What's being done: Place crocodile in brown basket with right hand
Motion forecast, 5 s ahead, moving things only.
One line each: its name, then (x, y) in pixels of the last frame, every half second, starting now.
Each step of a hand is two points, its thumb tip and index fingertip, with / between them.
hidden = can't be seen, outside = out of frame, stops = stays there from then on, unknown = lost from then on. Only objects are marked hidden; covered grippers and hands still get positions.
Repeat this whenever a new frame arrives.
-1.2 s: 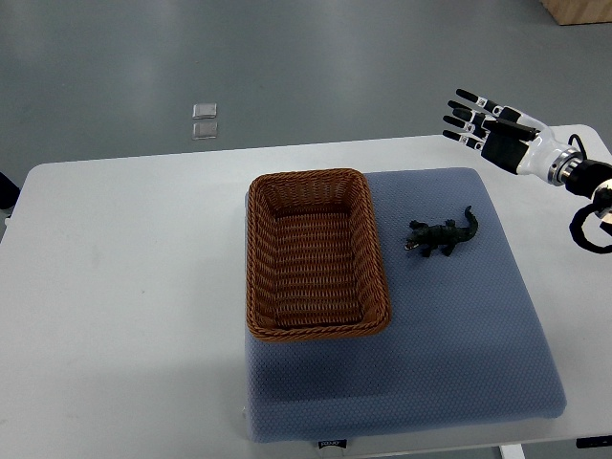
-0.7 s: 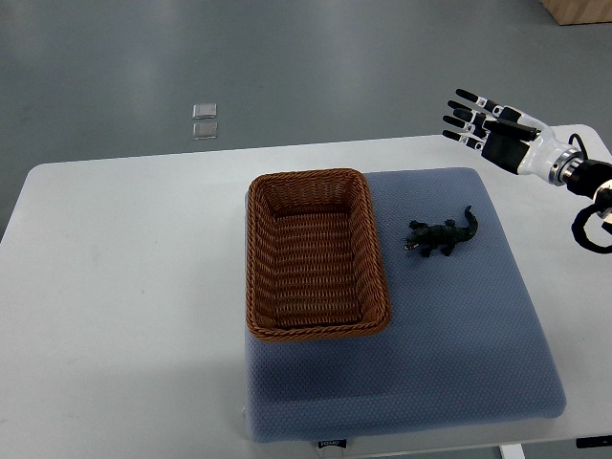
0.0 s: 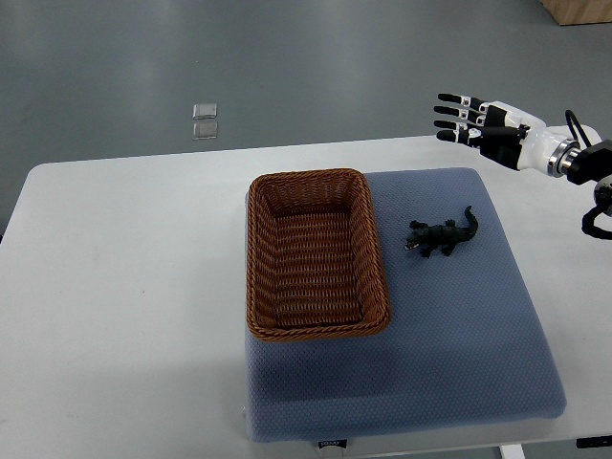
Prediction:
dark toy crocodile: (443, 234) (443, 234) (443, 234) (443, 234) (443, 234) (443, 234) (443, 234) (436, 231) (431, 229) (428, 225) (427, 217)
right robot hand: (469, 142)/(439, 97) (435, 169)/(417, 113) (455, 213)/(413, 159) (467, 237)/(410, 191) (461, 246)/(404, 202) (461, 248)/(403, 205) (459, 248)/(404, 206) (453, 244)/(411, 215) (447, 241)/(413, 219) (444, 238)/(413, 217) (444, 229)/(416, 210)

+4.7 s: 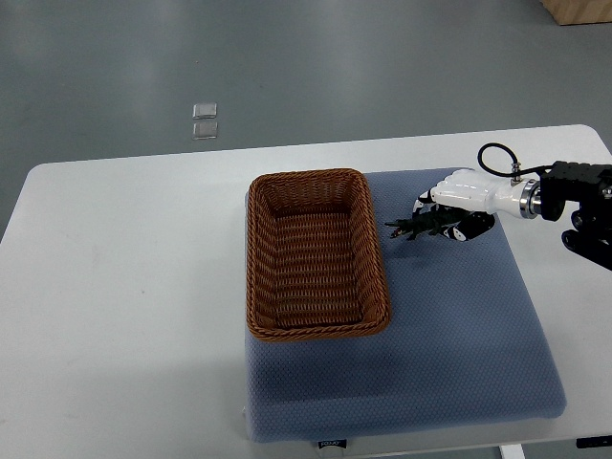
dark toy crocodile: (427, 221) (427, 215) (428, 209) (428, 201) (418, 167) (343, 193) (314, 230) (300, 245) (286, 248) stops
right robot hand: (444, 233)/(414, 213) (444, 227)/(416, 208) (445, 220)/(419, 203) (445, 211)/(419, 195) (434, 179)/(410, 159) (361, 202)/(333, 184) (334, 231)/(304, 209) (344, 219)/(319, 178) (368, 183)/(352, 115) (413, 158)/(392, 109) (453, 142)/(425, 115)

